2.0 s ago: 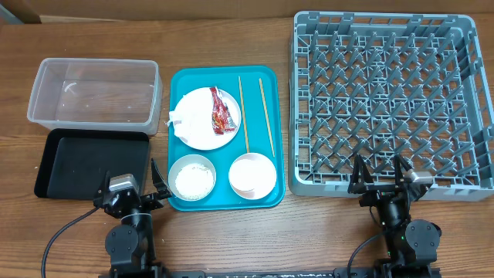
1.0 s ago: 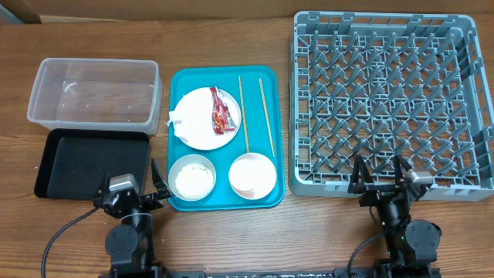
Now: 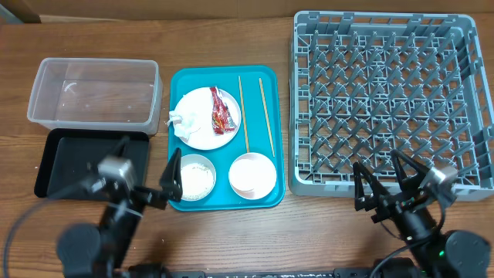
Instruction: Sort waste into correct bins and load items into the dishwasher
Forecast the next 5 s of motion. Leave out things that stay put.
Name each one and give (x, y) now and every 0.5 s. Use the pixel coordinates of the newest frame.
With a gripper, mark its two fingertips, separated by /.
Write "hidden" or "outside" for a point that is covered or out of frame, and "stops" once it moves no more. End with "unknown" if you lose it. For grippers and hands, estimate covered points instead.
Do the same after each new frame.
white cup: (244, 175) (244, 175) (244, 176) (246, 153) (237, 129) (234, 124) (239, 125) (314, 137) (317, 164) (314, 168) (314, 168)
left gripper: (126, 138)/(178, 149) (182, 117)/(189, 110) (221, 152)/(229, 146) (231, 153)/(239, 143) (219, 134)/(220, 126) (215, 128)/(215, 120) (218, 129)/(218, 121) (231, 134)/(231, 129) (230, 130)/(230, 124) (218, 127)/(220, 121) (191, 137)/(202, 134)
right gripper: (357, 163)/(394, 151) (335, 136)/(342, 129) (329, 135)/(330, 130) (328, 136)/(329, 131) (297, 133)/(298, 126) (230, 134)/(245, 109) (240, 134)/(259, 110) (311, 142)/(323, 135) (312, 151)/(320, 147) (313, 143)/(314, 119) (315, 148)/(315, 124)

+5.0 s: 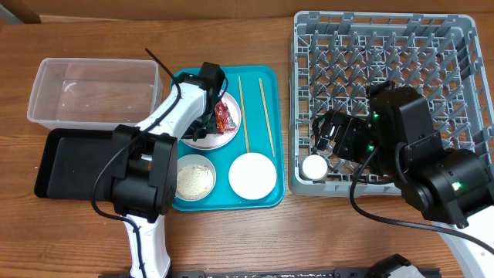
crumpled white napkin: hidden (126, 105) (122, 102) (116, 97) stops
red wrapper: (222, 112) (222, 112) (222, 114) (223, 117) (195, 113) (140, 105) hidden (147, 100) (147, 100) hidden (147, 100)
grey bowl: (192, 178) (192, 178) (192, 178) (192, 178) (192, 178) (192, 178) (192, 178) (192, 178) (185, 174) (157, 151) (124, 143)
rice leftovers: (194, 181) (194, 181) (194, 181) (194, 181) (194, 181) (194, 181) (194, 181) (193, 181) (186, 177) (154, 160) (119, 167)
left gripper: (191, 137)/(202, 134) (144, 115)/(154, 111) (156, 110)/(166, 107) (207, 117)/(219, 116) (189, 110)/(202, 109) (130, 99)/(144, 93) (194, 143)/(216, 142) (200, 182)/(213, 179) (196, 180)/(206, 175) (165, 152)/(170, 143) (120, 147)/(124, 137)

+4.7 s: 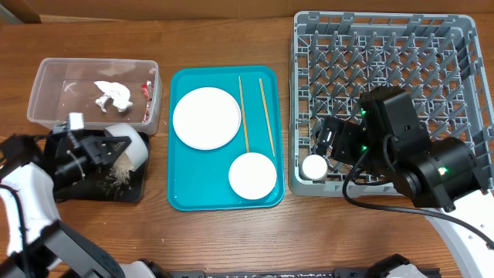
grey bowl: (127, 146) (120, 140) (115, 136) (154, 148) (186, 170) (192, 178) stops
left gripper: (126, 148)/(130, 139) (115, 146)/(119, 136) (108, 144)/(112, 134) (157, 148)/(161, 140) (197, 167)/(208, 163) (201, 165)/(207, 142) (192, 155)/(188, 113) (147, 147)/(163, 119) (108, 155)/(151, 145) (113, 170)/(155, 158) (113, 170)/(155, 158)
right gripper: (317, 153)/(320, 128) (317, 152)/(319, 127) (316, 152)/(319, 127) (316, 152)/(318, 126) (316, 151)/(318, 126) (315, 151)/(318, 125) (315, 151)/(317, 124) (315, 151)/(317, 124) (315, 151)/(317, 124) (315, 151)/(317, 124) (280, 173)/(280, 146)

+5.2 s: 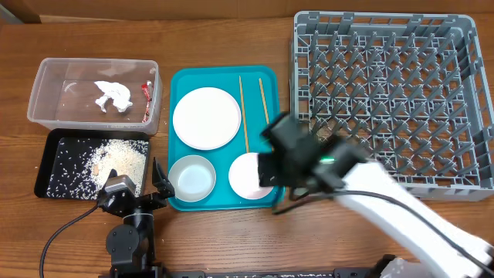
grey bowl: (192, 178) (192, 178) (192, 178) (192, 178) (192, 178) (192, 178) (192, 178) (217, 162) (317, 129) (434, 102) (417, 110)
small pale pink bowl: (252, 176) (250, 177) (263, 168) (298, 144) (333, 121) (347, 114) (330, 130) (326, 134) stops
right gripper: (262, 184)/(262, 158) (260, 181)/(265, 168) (272, 171)/(279, 165) (305, 150)/(311, 143) (338, 129)/(342, 120) (323, 127)/(326, 114) (236, 155)/(236, 133) (233, 158)/(236, 143) (323, 139)/(327, 130) (436, 114)/(439, 105) (420, 120)/(423, 112)

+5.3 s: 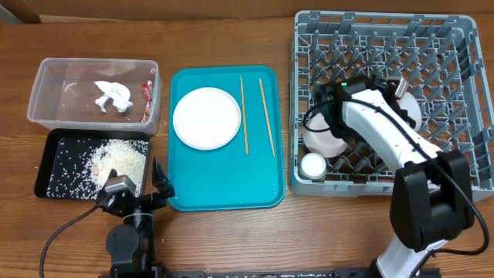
grey bowl: (402, 113) (377, 132) (370, 135) (370, 135) (370, 135) (370, 135) hidden hidden (370, 135) stops
large pale pink plate: (207, 118) (207, 118) (207, 118) (207, 118) (207, 118) (223, 108) (286, 55) (327, 59) (358, 63) (347, 68) (364, 59)
right gripper: (408, 126)/(411, 118) (377, 132)/(381, 121) (289, 116)/(292, 94) (226, 123)/(228, 102) (228, 136)/(235, 131) (246, 122)/(253, 115) (312, 73)/(318, 63) (343, 67)/(349, 59) (366, 65)/(372, 57) (357, 73)/(363, 65) (375, 65)/(380, 57)

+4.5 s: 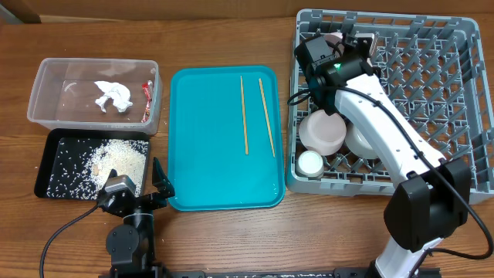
large pale pink plate: (347, 68) (364, 59) (376, 52) (374, 56) (372, 59) (391, 66) (391, 66) (390, 67) (396, 67) (394, 65) (372, 63)
right gripper: (357, 73)/(363, 65) (375, 65)/(380, 57) (388, 60)/(394, 52) (385, 64)/(391, 56) (382, 66)/(387, 59) (388, 69)/(400, 56) (412, 80)/(416, 64) (430, 95)/(423, 78) (418, 88)/(414, 78) (413, 77)/(412, 67) (386, 65)/(391, 56)

